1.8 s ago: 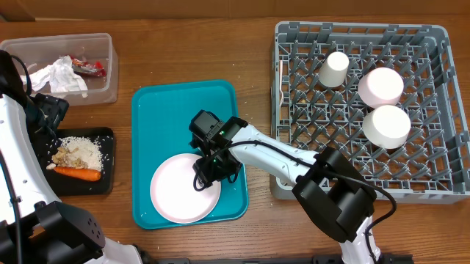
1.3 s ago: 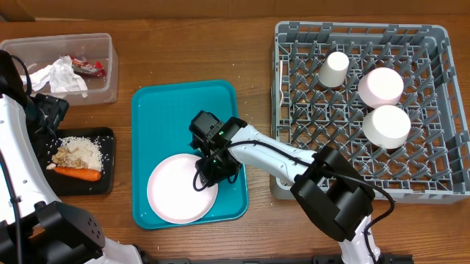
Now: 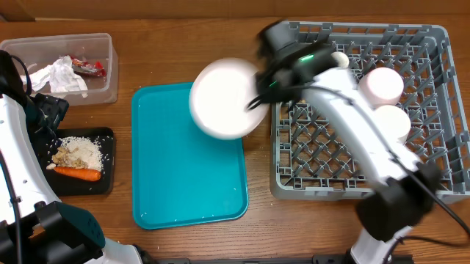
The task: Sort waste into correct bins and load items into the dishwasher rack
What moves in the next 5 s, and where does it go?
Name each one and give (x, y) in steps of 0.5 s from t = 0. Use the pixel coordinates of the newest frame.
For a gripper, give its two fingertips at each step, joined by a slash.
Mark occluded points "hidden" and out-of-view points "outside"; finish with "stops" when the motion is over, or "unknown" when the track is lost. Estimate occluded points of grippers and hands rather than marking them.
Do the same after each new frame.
pink plate: (228, 98) (373, 38) (431, 32) hidden hidden hidden (444, 71) (441, 75) (438, 81) stops
robot's right gripper: (273, 90)/(274, 90) (428, 53)/(428, 53) outside outside outside outside outside (448, 70)/outside (368, 69)/(406, 79) (346, 94)/(382, 109) (309, 154)/(340, 165)

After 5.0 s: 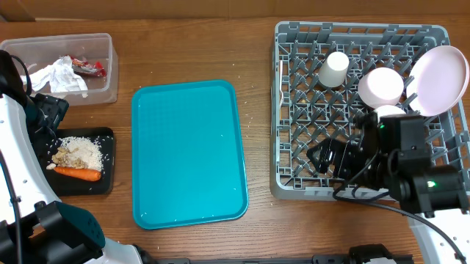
robot's left gripper: (42, 159)/(60, 120) (42, 158)/(60, 120) (42, 159)/(60, 120) (42, 159)/(60, 120) (42, 159)/(60, 120) (42, 159)/(60, 121) (42, 159)/(60, 120) (42, 159)/(60, 120) (67, 155)/(88, 119) (105, 210)/(132, 177) (115, 175)/(144, 155)
robot's right gripper: (309, 154)/(340, 165) (306, 155)/(337, 167) (304, 154)/(333, 151) (308, 163)/(340, 150) (331, 149)/(362, 147) (336, 147)/(369, 149) stops

